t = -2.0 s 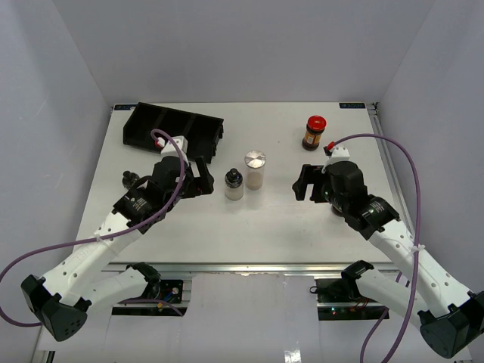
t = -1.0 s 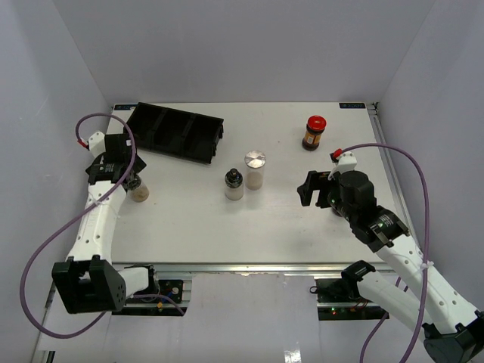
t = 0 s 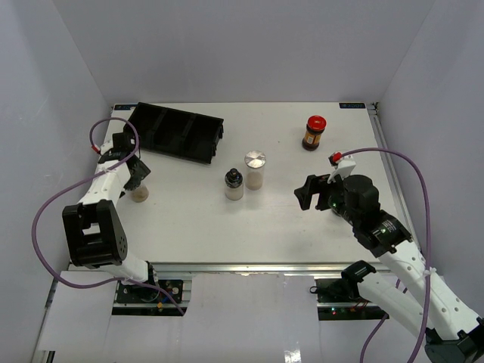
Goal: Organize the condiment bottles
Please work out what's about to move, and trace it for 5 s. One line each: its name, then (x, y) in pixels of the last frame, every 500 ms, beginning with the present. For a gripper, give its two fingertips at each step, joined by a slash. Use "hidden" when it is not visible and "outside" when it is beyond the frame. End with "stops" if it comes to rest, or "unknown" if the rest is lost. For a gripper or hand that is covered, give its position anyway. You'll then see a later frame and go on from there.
black-capped bottle of brown spice: (135, 186) (131, 163) (125, 109) (139, 119) (145, 116) stops
robot's left gripper: (124, 193)/(140, 179) (122, 174)/(137, 163) (115, 113)/(130, 102) (131, 126)/(146, 118) (135, 116)/(150, 110) (137, 118)/(152, 112) (133, 118)/(153, 110) (142, 100)/(167, 93) (220, 166)/(243, 171) (221, 168)/(243, 175) (222, 179)/(243, 186)
robot's right gripper: (295, 190)/(319, 185) (296, 190)/(319, 184) (295, 193)/(318, 187) (294, 195)/(317, 189) (292, 197)/(315, 191) stops

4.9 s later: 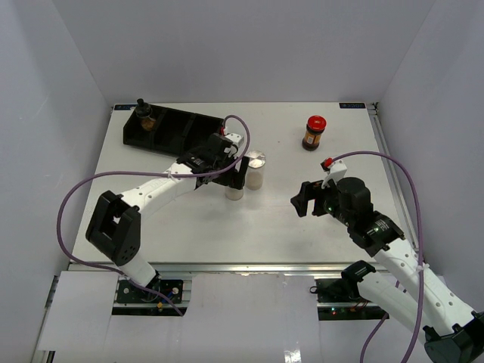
black-capped bottle of white powder: (234, 185) (234, 185) (230, 185) hidden (135, 119) (124, 115) (134, 119) (139, 124) hidden hidden hidden
robot's left gripper: (222, 177)/(243, 184) (223, 181)/(243, 188) (224, 182)/(241, 187) (199, 141)/(219, 143) (137, 106)/(156, 101) (116, 114)/(132, 106) (124, 116)/(140, 109) (130, 126)/(146, 120) (135, 130)/(150, 124) (135, 129)/(151, 123) (131, 130)/(151, 122)

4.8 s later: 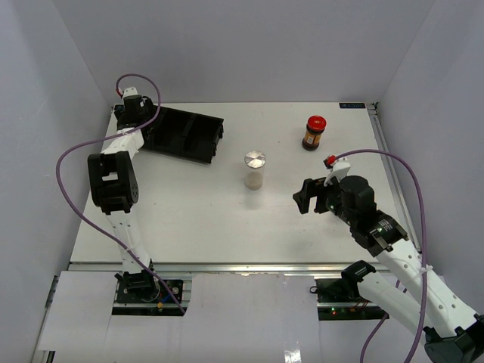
clear shaker with silver lid: (255, 169) (255, 169) (255, 169) (255, 169) (255, 169) (255, 169) (250, 160) (215, 132) (166, 98) (167, 113) (169, 119)
robot's left gripper: (133, 128)/(153, 120) (126, 126)/(148, 117) (198, 104)/(222, 108) (251, 148)/(272, 160) (245, 151)/(266, 164) (246, 158)/(266, 170) (245, 160)/(262, 170) (186, 107)/(206, 109) (152, 99)/(173, 96) (155, 113)/(174, 110) (159, 120)/(178, 118)
robot's right gripper: (294, 195)/(317, 188) (295, 195)/(318, 188) (296, 197)/(318, 190) (299, 198)/(322, 191) (300, 199)/(323, 192) (300, 199)/(323, 192) (300, 198)/(323, 191) (301, 198)/(324, 191) (302, 197)/(326, 190) stops

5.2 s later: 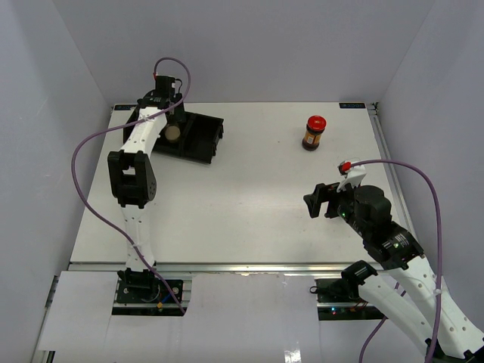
red-lidded sauce jar: (345, 200) (345, 200) (345, 200) (345, 200) (345, 200) (345, 200) (345, 200) (336, 193) (291, 184) (244, 176) (245, 177)
robot's left gripper: (160, 123)/(179, 121) (158, 121)/(180, 119) (153, 118)/(179, 115) (218, 154)/(242, 162) (216, 173)/(239, 181) (214, 173)/(237, 181) (211, 173)/(234, 180) (208, 172)/(232, 179) (202, 169)/(226, 176) (187, 162)/(213, 166) (197, 164)/(223, 168)
robot's right gripper: (304, 196)/(329, 189) (304, 196)/(328, 190) (309, 190)/(335, 191) (327, 178)/(354, 185) (345, 179)/(371, 191) (339, 186)/(363, 196) (336, 189)/(361, 199) (334, 187)/(354, 193) (282, 180)/(302, 177) (237, 175)/(254, 169) (233, 172)/(254, 164)

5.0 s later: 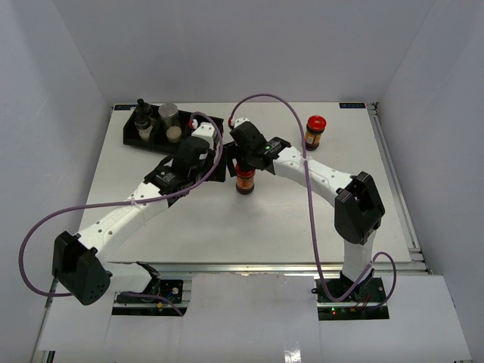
red-lidded sauce jar: (245, 177) (245, 177) (245, 177) (245, 177) (251, 174) (262, 168) (266, 165) (265, 164) (265, 164) (264, 162) (253, 150)
robot's left gripper: (198, 164)/(223, 168) (210, 156)/(234, 163) (230, 167)/(252, 176) (233, 172)/(255, 182) (241, 179)/(242, 179) (233, 169)/(252, 176) (247, 150)/(270, 158) (256, 158)/(277, 168) (257, 161)/(274, 169) (255, 159)/(272, 167) (245, 150)/(262, 157)
robot's right gripper: (232, 170)/(253, 161) (237, 146)/(261, 139) (303, 122)/(330, 123) (315, 123)/(340, 124) (308, 125)/(331, 125) (307, 128)/(329, 127) (310, 120)/(333, 118) (312, 119)/(336, 118) (312, 120)/(336, 119) (309, 124)/(331, 122) (308, 127)/(329, 125)

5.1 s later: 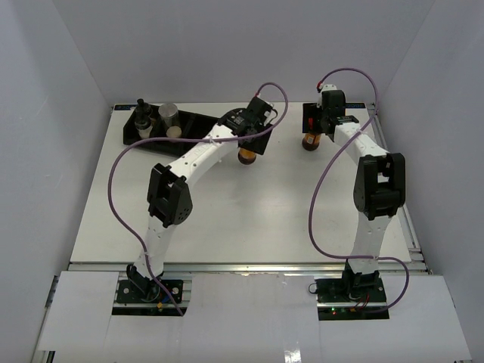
red-lidded sauce jar: (249, 146) (197, 110) (201, 111) (200, 117) (204, 122) (205, 124) stops
red-lidded sauce jar: (314, 133) (312, 133) (302, 133) (266, 148) (259, 159) (256, 162) stops
robot's left gripper: (239, 143)/(257, 150) (185, 107)/(206, 108) (190, 107)/(210, 109) (190, 113)/(209, 115) (195, 119)/(213, 122) (197, 121)/(214, 124) (197, 124)/(214, 127) (193, 119)/(215, 123) (188, 101)/(213, 103) (249, 137)/(270, 148) (249, 151)/(269, 163)
robot's right gripper: (307, 127)/(328, 125) (304, 132)/(321, 130) (293, 133)/(309, 130) (256, 149)/(272, 143) (248, 161)/(264, 154) (244, 172)/(263, 163) (244, 176)/(264, 167) (247, 173)/(268, 163) (256, 165)/(278, 155) (291, 164)/(317, 160) (321, 160)/(348, 162)

